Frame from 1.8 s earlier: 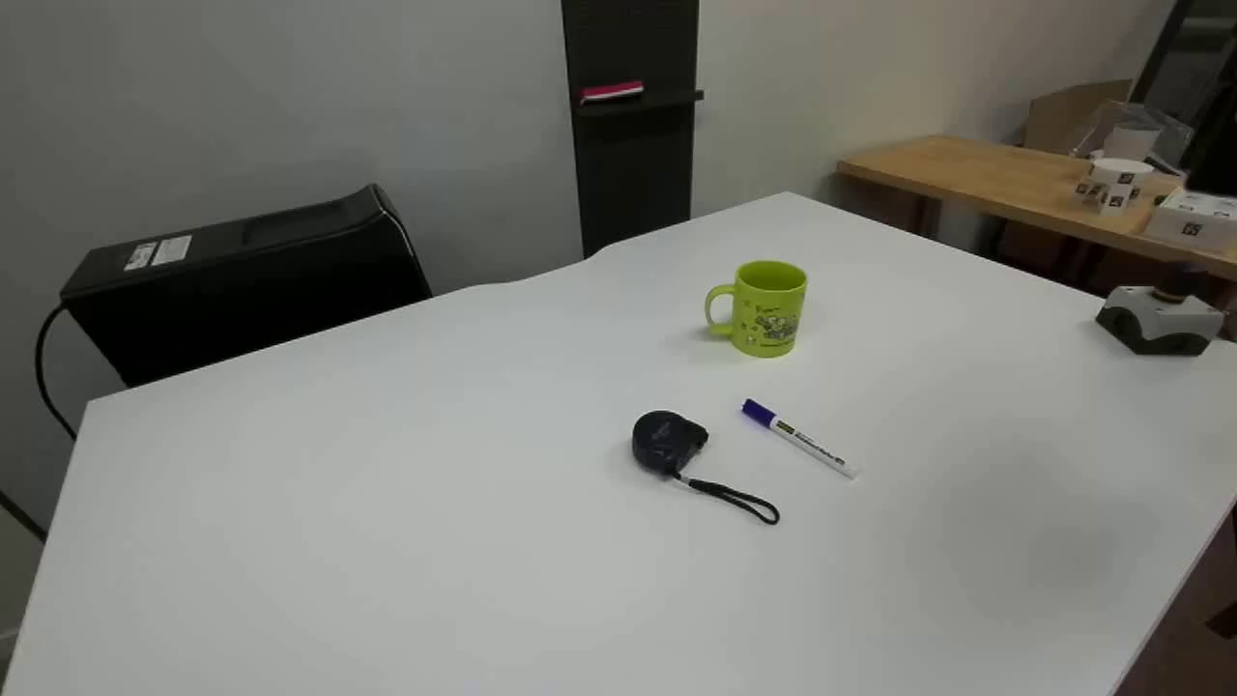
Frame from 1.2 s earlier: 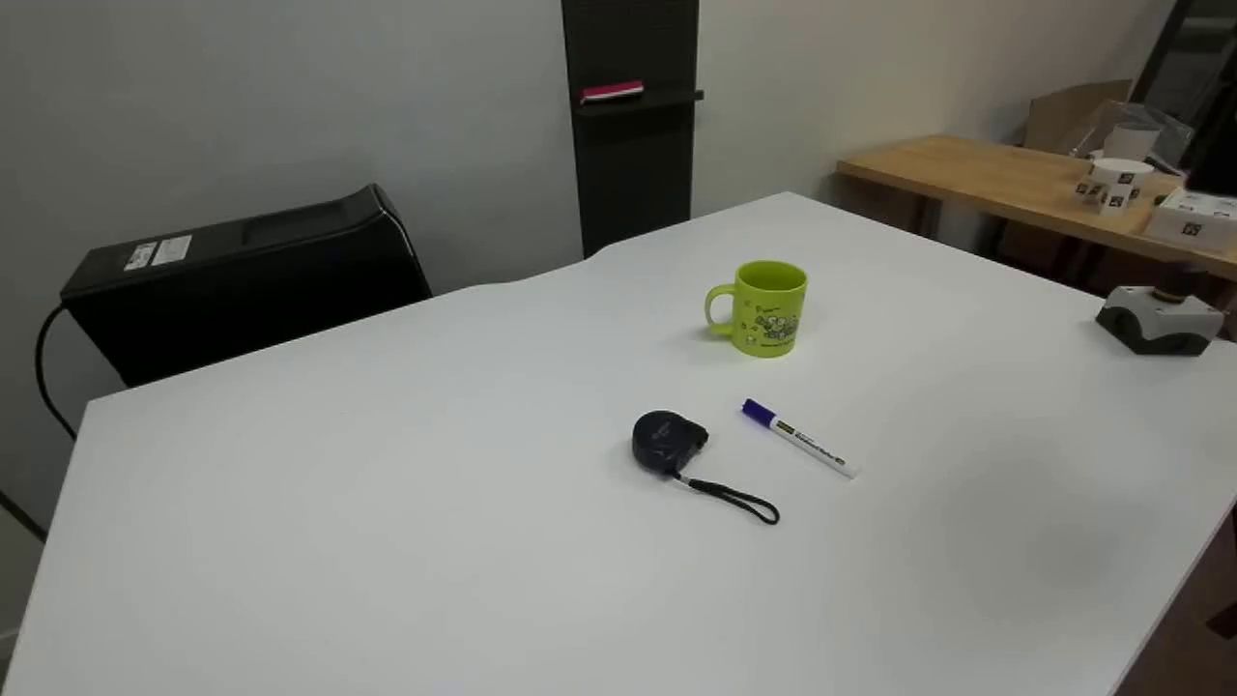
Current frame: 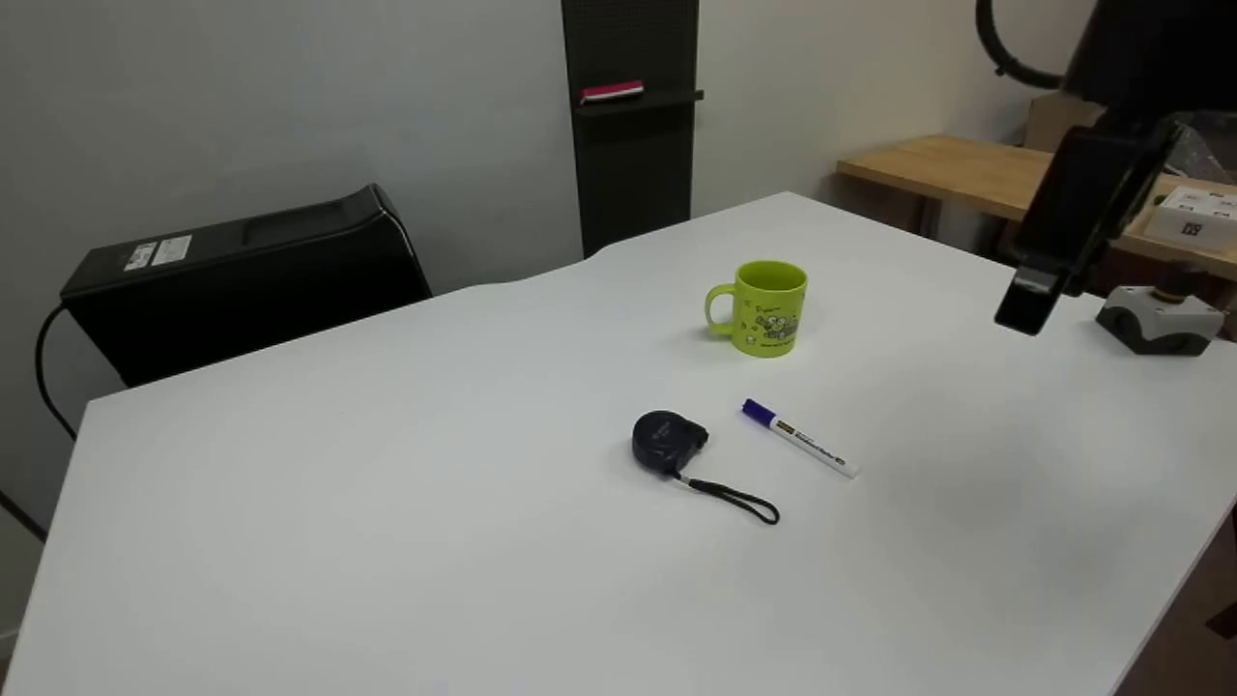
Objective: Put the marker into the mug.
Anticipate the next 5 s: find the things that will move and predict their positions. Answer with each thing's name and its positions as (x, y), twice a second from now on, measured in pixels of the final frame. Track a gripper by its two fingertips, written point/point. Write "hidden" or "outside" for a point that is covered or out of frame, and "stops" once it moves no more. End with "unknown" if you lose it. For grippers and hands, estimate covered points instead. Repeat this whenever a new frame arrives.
gripper: (1059, 288)/(1019, 323) (986, 309)/(933, 342) (916, 302)/(871, 337) (880, 300)/(841, 337) (875, 303)/(837, 339) (875, 305)/(837, 341) (870, 323)/(834, 361) (864, 381)/(833, 429) (857, 432)/(821, 482) (828, 433)/(787, 480) (814, 438)/(787, 471)

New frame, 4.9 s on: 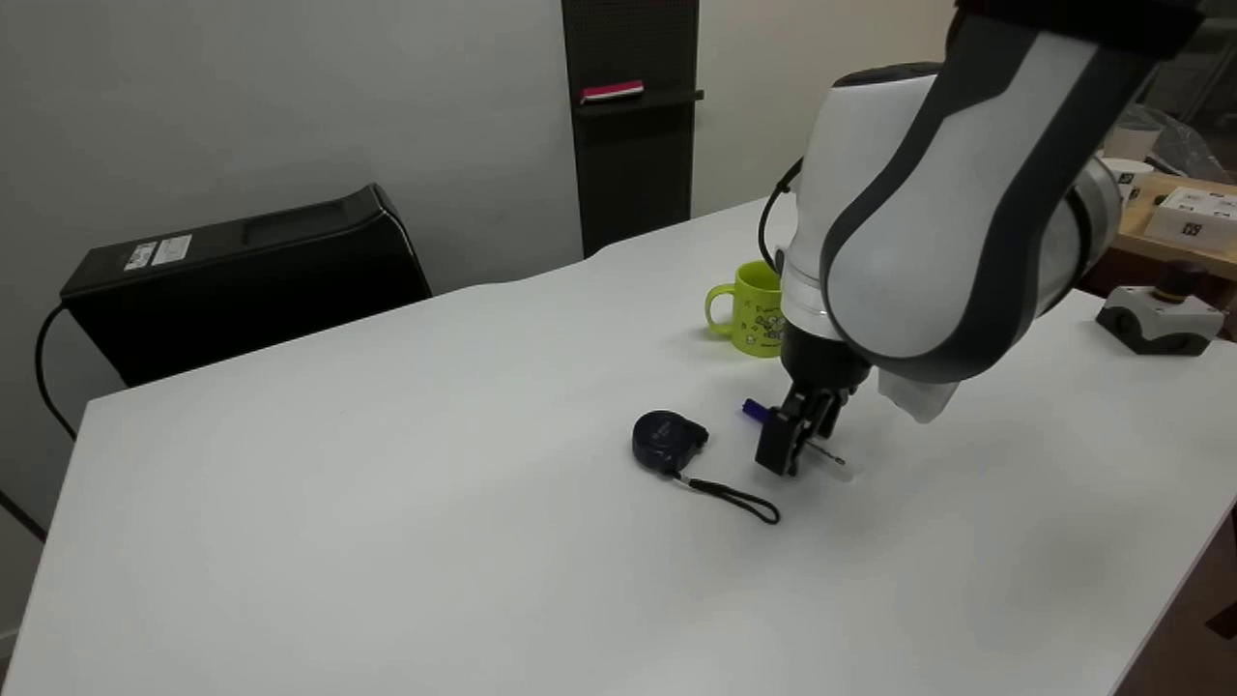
white marker with blue cap: (800, 439) (797, 415) (793, 391) (786, 364) (777, 334) (772, 300) (777, 275) (776, 267) (766, 271) (759, 262) (754, 244)
gripper: (818, 436)/(784, 476) (807, 438)/(795, 452) (813, 417)/(804, 428) (792, 375)/(783, 385) (783, 346)/(773, 356) (774, 307)/(764, 316) (779, 284)/(768, 293) (781, 265)/(771, 274) (771, 271)/(761, 280) (753, 278)/(743, 287) (750, 256)/(739, 264)

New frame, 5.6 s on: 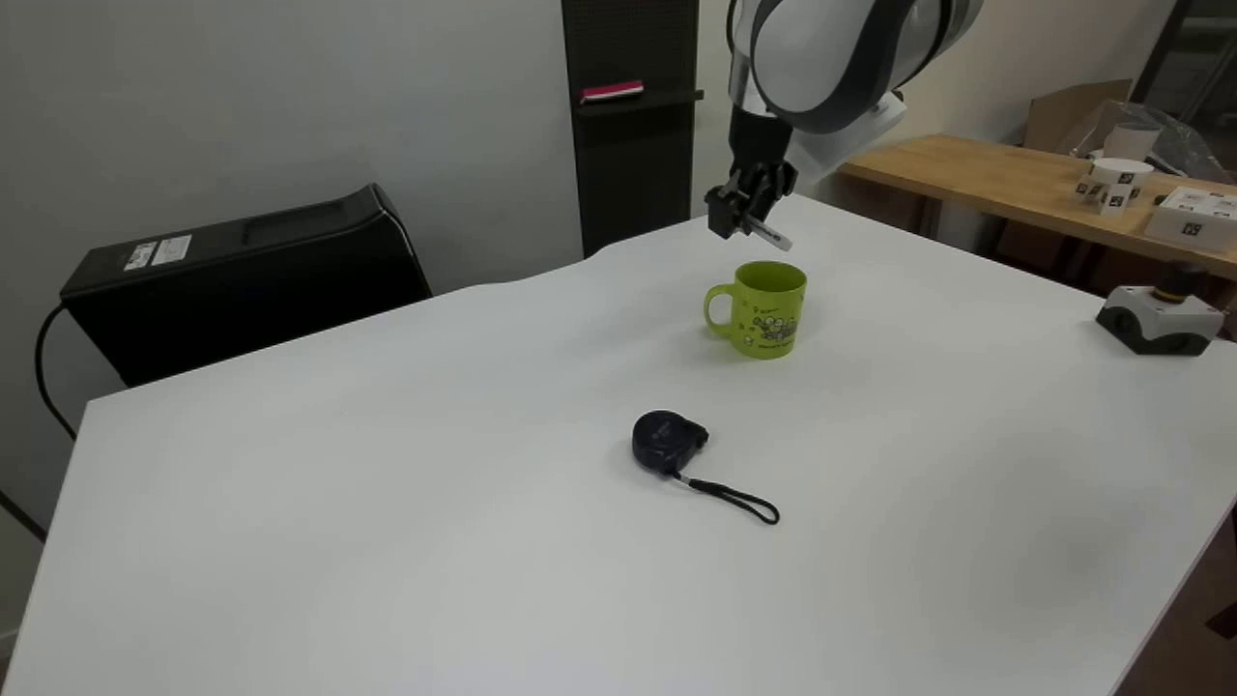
white marker with blue cap: (748, 222) (740, 228) (736, 230) (743, 236) (749, 241) (742, 231) (736, 225) (748, 253) (755, 262) (751, 279) (746, 282)
gripper: (750, 231)/(740, 238) (742, 237)/(732, 245) (738, 238)/(728, 245) (745, 248)/(734, 256) (749, 249)/(737, 255) (751, 242)/(738, 248) (736, 234)/(723, 241) (753, 260)/(740, 267) (764, 261)/(743, 271) (786, 258)/(738, 283) (795, 232)/(742, 267)

